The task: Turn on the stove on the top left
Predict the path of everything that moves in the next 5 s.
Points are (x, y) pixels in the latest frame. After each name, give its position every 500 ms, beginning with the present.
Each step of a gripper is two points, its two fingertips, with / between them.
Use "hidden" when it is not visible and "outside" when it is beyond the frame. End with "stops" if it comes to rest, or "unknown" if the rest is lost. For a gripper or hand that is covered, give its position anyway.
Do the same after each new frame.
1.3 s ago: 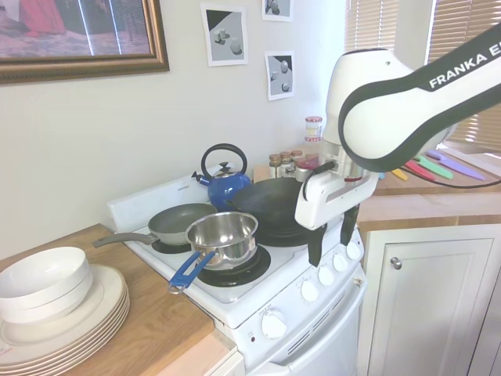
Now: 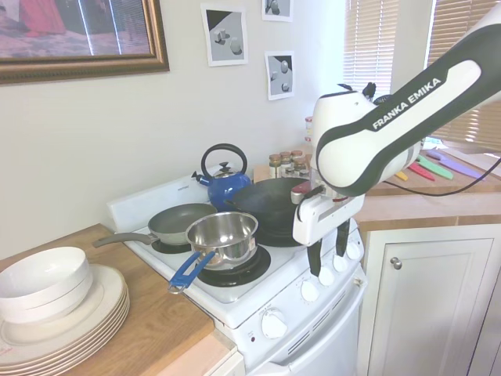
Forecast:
gripper: (339, 254)/(318, 271) (336, 262)/(324, 273) (335, 263)/(331, 267) (334, 265)/(333, 265) (333, 266)/(333, 266) (330, 268)/(330, 268) (326, 270)/(326, 270) (325, 273)/(325, 273) (324, 275)/(324, 275) (323, 276)/(323, 276) (323, 280)/(323, 280)

